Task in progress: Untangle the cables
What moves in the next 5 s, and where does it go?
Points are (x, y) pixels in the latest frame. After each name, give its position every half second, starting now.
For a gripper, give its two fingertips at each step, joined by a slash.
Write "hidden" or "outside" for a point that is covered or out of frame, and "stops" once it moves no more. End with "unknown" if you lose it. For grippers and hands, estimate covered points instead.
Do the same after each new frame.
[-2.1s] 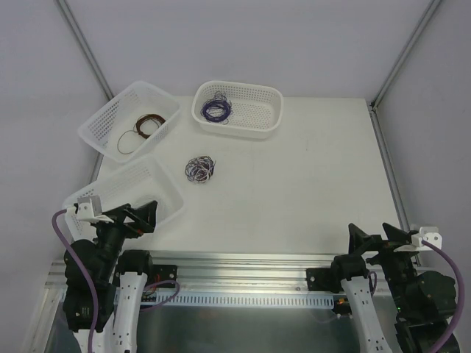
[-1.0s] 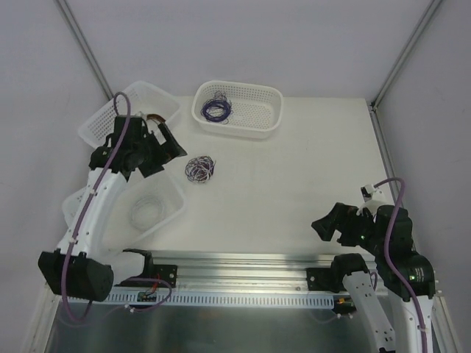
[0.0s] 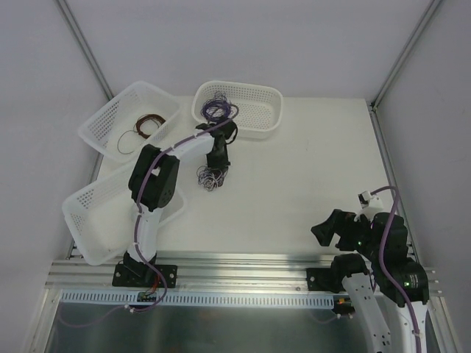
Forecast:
tangled bundle of thin cables: (211, 177) (230, 191) (244, 203) (258, 214) (259, 213) (261, 211) (268, 210) (298, 208) (302, 212) (302, 213) (303, 218)
thin brown cable: (211, 177) (230, 190) (243, 202) (256, 212) (256, 210) (257, 208) (254, 203) (235, 183) (217, 170) (212, 173) (222, 187)
thin brown cable: (212, 177) (231, 191) (245, 203) (258, 214) (260, 213) (262, 211) (268, 210) (299, 208) (303, 212) (302, 214) (304, 218)
robot's left gripper: (219, 174)/(223, 174) (262, 207)/(264, 208) (247, 191)/(272, 202) (221, 211)/(242, 210) (233, 205)/(244, 203) (241, 205)/(242, 205) (232, 190)/(233, 190) (195, 162)/(195, 162) (161, 136)/(162, 136) (144, 135)/(145, 135) (189, 154)/(190, 154)
robot's right gripper: (313, 228)/(337, 230) (312, 222)/(335, 225) (307, 218)/(329, 222) (291, 216)/(311, 218) (271, 212)/(290, 213) (260, 216)/(275, 217) (280, 213)/(280, 213) (312, 209)/(312, 209) (317, 212)/(317, 212) (313, 208)/(313, 208) (311, 202)/(325, 208)

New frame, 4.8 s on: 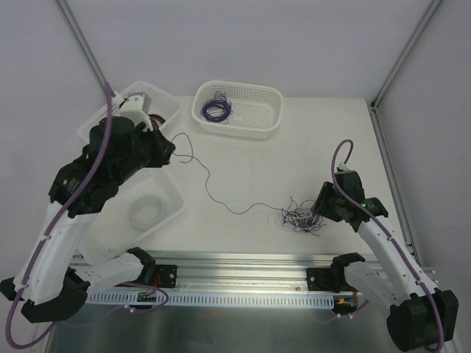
thin brown cable: (217, 185) (230, 192) (234, 196) (236, 199) (237, 201) (238, 201) (247, 196) (230, 166) (215, 139) (177, 85) (135, 82)
robot's left gripper: (174, 145)/(175, 145) (201, 152)/(202, 152) (217, 175)/(229, 177) (247, 197)/(261, 208) (253, 220)/(260, 229) (257, 224)/(258, 224) (257, 208)/(257, 208) (227, 166)/(227, 166) (213, 117)/(214, 117) (173, 49)/(174, 49) (118, 35)/(119, 35)
robot's right gripper: (313, 209)/(321, 212) (303, 198)/(319, 202) (302, 202)/(319, 207) (304, 202)/(323, 207) (306, 203)/(325, 208) (307, 202)/(326, 208) (297, 208)/(315, 213) (301, 219)/(313, 223) (301, 213)/(318, 218) (300, 204)/(325, 209) (297, 204)/(322, 208)

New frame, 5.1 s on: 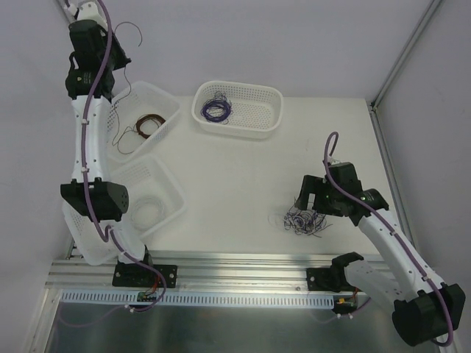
tangled bundle of thin cables: (305, 220) (305, 220) (305, 220) (300, 220) (280, 218) (275, 216) (274, 216) (274, 216) (274, 216) (271, 215) (267, 214)
thin brown cable: (124, 87) (138, 130) stops
thin brown cable: (306, 220) (306, 220) (306, 220) (301, 220) (281, 218) (276, 215) (276, 215) (276, 215) (276, 215) (278, 207) (280, 198)
robot's left gripper: (122, 51)/(123, 50) (122, 105)/(136, 98) (145, 125)/(167, 115) (199, 183)/(220, 181) (223, 207)/(244, 206) (245, 208)/(263, 208) (254, 217)/(267, 217) (258, 219)/(261, 219) (257, 218)/(259, 218) (253, 215)/(254, 215) (243, 215)/(244, 215)
robot's right gripper: (297, 205)/(321, 209) (297, 206)/(322, 210) (303, 206)/(328, 210) (301, 218)/(319, 223) (270, 210)/(284, 211) (281, 203)/(295, 204) (281, 216)/(288, 216) (278, 218)/(284, 217) (280, 219)/(282, 219) (282, 201)/(282, 201) (306, 173)/(306, 173)

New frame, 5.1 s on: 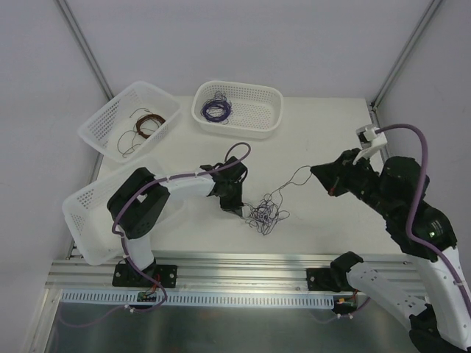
tangled bundle of thin cables: (266, 213) (263, 211) (260, 211) (257, 213) (257, 213) (257, 213) (257, 213) (256, 212) (254, 212) (255, 211) (261, 212)
thin brown cable: (280, 195) (302, 170) (303, 164) (281, 182) (283, 180) (280, 176) (272, 178) (262, 174) (256, 162) (243, 147) (223, 138)
robot's left gripper: (241, 213)/(242, 213) (239, 211)/(239, 211) (236, 210)/(239, 210) (235, 189)/(255, 191) (263, 186)/(281, 194) (274, 188)/(278, 189) (270, 180)/(271, 181) (257, 165)/(258, 165) (251, 157)/(252, 158) (221, 126)/(221, 126) (182, 101)/(183, 101)
robot's right gripper: (313, 167)/(313, 167) (346, 137)/(346, 137) (339, 130)/(339, 130) (300, 155)/(300, 155) (298, 150)/(298, 150) (301, 149)/(301, 149) (302, 164)/(311, 165) (285, 196)/(296, 197) (261, 205)/(272, 206) (275, 212)/(279, 213) (286, 212)/(292, 214)

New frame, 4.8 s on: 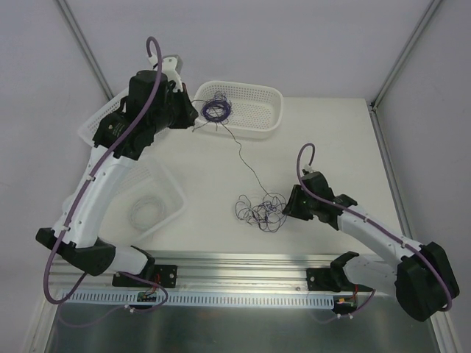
thin brown cable: (230, 140) (209, 133) (200, 115) (153, 103) (157, 107) (143, 104) (140, 121) (123, 133) (137, 136) (146, 141) (149, 149)
robot's left gripper: (197, 113)/(198, 113) (171, 96)/(172, 96) (159, 68)/(160, 68) (149, 64)/(149, 63) (134, 49)/(135, 49) (119, 33)/(119, 33) (112, 77)/(113, 77) (71, 98)/(72, 98) (99, 101)/(99, 100) (121, 95)/(122, 94) (115, 111)/(133, 103)
robot's right gripper: (284, 212)/(289, 213) (294, 211)/(301, 213) (287, 208)/(299, 209) (283, 206)/(295, 206) (280, 207)/(302, 207) stops

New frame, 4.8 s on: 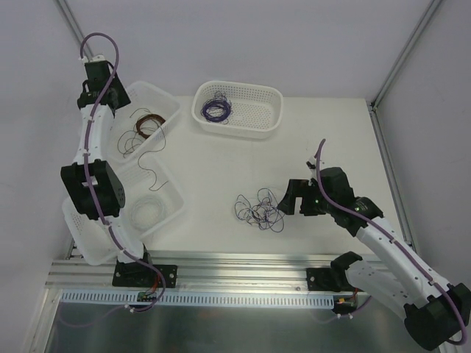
thin brown cable: (149, 149) (149, 149) (149, 149) (149, 149) (149, 148) (150, 147) (150, 143) (134, 127) (128, 128) (127, 134) (127, 135)
robot's left gripper: (117, 103)/(125, 99) (124, 147)/(141, 131) (151, 189)/(156, 171) (159, 190)/(160, 179) (157, 185)/(157, 185) (149, 181)/(149, 180) (147, 174)/(147, 174) (115, 108)/(116, 107) (108, 107)/(109, 106) (101, 115)/(124, 100) (173, 151)/(199, 147)

